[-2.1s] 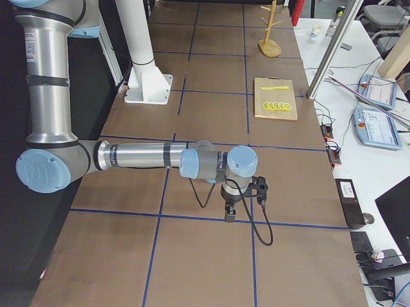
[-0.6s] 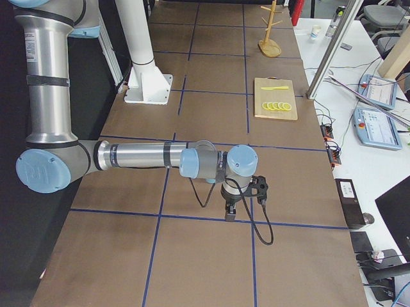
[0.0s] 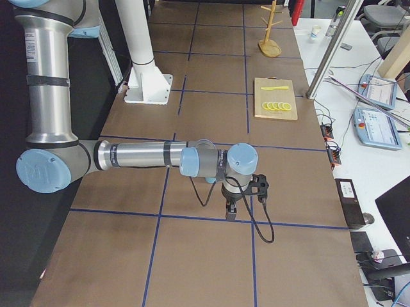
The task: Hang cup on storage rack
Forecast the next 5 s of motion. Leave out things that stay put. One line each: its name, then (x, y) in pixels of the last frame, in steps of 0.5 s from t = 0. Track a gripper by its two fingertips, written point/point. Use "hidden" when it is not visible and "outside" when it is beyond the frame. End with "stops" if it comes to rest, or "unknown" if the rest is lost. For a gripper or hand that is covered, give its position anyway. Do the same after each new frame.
blue cup: (211, 174) (211, 174) (211, 174) (211, 174) (211, 174) (211, 174) (211, 174) (212, 174) (213, 169) (217, 156) (220, 134)
robot's left gripper: outside/(233, 0) outside/(234, 4) (240, 0)/(239, 6) (240, 3)/(238, 8) stops
robot's right gripper: (229, 194)/(229, 216) (231, 191)/(231, 213) (235, 186)/(236, 208) (233, 178)/(233, 199) (223, 164)/(221, 184) (217, 160)/(215, 178) (215, 165)/(213, 182) (213, 167)/(211, 184) (211, 172)/(210, 182) (211, 168)/(211, 169) (222, 132)/(222, 133)

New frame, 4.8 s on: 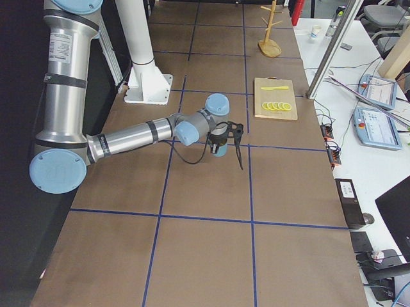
blue cup: (219, 148) (221, 112) (223, 87) (223, 84) (223, 82) (222, 84) stops
robot's left gripper: (239, 4)/(237, 9) (239, 4)/(237, 9) (239, 4)/(237, 9) (239, 4)/(237, 9) (239, 4)/(237, 9) (239, 4)/(237, 9) (239, 4)/(237, 8) (240, 4)/(237, 8) (237, 10)/(230, 13) (236, 26)/(226, 29) (228, 49)/(216, 53)
robot's right gripper: (217, 149)/(216, 150) (221, 108)/(221, 109) (220, 84)/(220, 85) (222, 81)/(222, 81) (219, 81)/(219, 82) (217, 81)/(216, 82) (219, 78)/(213, 83) (227, 72)/(217, 80) (233, 76)/(224, 86) (237, 90)/(234, 104) (244, 122)/(250, 137)

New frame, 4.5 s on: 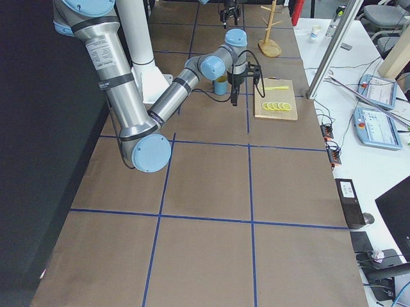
blue cup: (220, 86) (220, 85) (220, 85) (220, 84) (220, 84) (220, 84) (227, 78) (237, 68) (248, 58) (261, 47) (275, 36)
robot's left gripper: (236, 27)/(226, 30) (227, 50)/(216, 54) (223, 64)/(212, 69) (220, 72)/(210, 77) (221, 77)/(211, 81) (221, 78)/(212, 83) (217, 81)/(215, 82) (225, 72)/(223, 73) (240, 59)/(239, 60) (254, 47)/(255, 46) (269, 41)/(270, 39)
robot's right gripper: (237, 91)/(235, 105) (245, 123)/(250, 138) (246, 138)/(253, 153) (247, 139)/(253, 155) (247, 139)/(254, 155) (248, 138)/(254, 154) (248, 138)/(254, 154) (247, 143)/(252, 161) (238, 170)/(242, 190) (234, 182)/(237, 205) (239, 181)/(245, 203)

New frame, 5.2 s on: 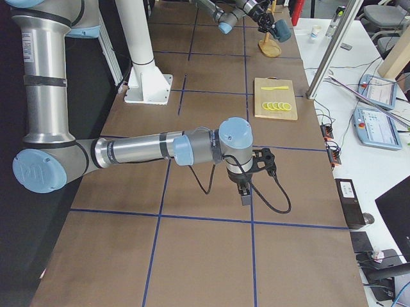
blue cup: (281, 31) (285, 25) (289, 19) (289, 16) (285, 15) (281, 14) (278, 15) stops
robot's left gripper: (274, 36)/(276, 34) (284, 27)/(286, 24) (285, 22)/(287, 18) (285, 18)/(286, 14) (278, 16)/(280, 13) (274, 17)/(276, 13) (272, 17)/(274, 14) stops
robot's right gripper: (240, 180)/(245, 202) (241, 178)/(247, 200) (243, 176)/(249, 198) (245, 175)/(251, 196) (245, 174)/(252, 196) (246, 173)/(252, 195) (246, 173)/(253, 194) stops

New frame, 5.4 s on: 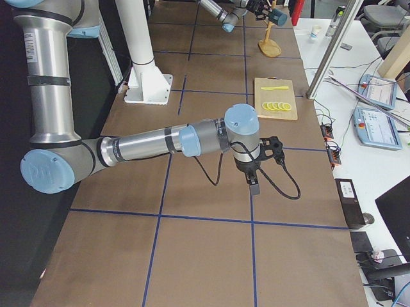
blue cup: (277, 17) (278, 16) (279, 14) (279, 11) (279, 7) (279, 4) (282, 5) (286, 6) (288, 8) (290, 10) (291, 11)
robot's left gripper: (272, 19)/(274, 16) (274, 18)/(275, 15) (274, 16)/(276, 13) (274, 15)/(275, 11) (270, 10)/(272, 7) (273, 5)/(274, 1) (281, 4)/(282, 0) (283, 8)/(284, 4) (286, 10)/(288, 7) (289, 13)/(290, 9) (288, 14)/(290, 10)

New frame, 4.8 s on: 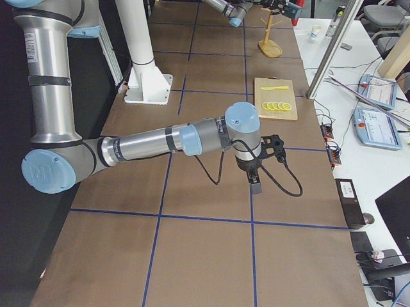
blue cup: (291, 11) (290, 11) (289, 12) (288, 13) (287, 13) (285, 13) (283, 13) (282, 14) (280, 15) stops
robot's left gripper: (289, 13)/(290, 10) (288, 14)/(290, 10) (287, 14)/(288, 11) (285, 16)/(287, 13) (283, 17)/(285, 14) (283, 16)/(285, 13) (280, 15)/(281, 12) (278, 16)/(280, 13) (277, 16)/(278, 13) (276, 17)/(278, 13) (272, 21)/(278, 8)

